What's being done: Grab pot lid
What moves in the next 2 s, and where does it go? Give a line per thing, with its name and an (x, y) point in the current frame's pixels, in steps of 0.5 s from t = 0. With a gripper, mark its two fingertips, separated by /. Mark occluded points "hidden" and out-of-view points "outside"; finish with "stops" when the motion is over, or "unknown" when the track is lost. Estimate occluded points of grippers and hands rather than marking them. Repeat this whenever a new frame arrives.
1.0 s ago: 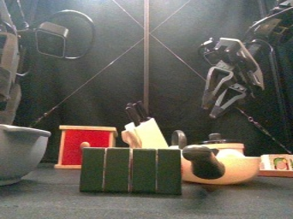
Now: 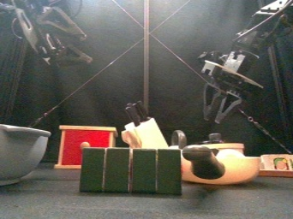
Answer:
left gripper: (85, 37)/(91, 60) (66, 53)/(77, 74) (46, 55)/(63, 79) (38, 54)/(56, 79) (34, 53)/(51, 79)
right gripper: (206, 119)/(217, 123) (203, 124)/(215, 126) (205, 130)/(218, 130) (208, 135)/(219, 135) (211, 140)/(219, 139)

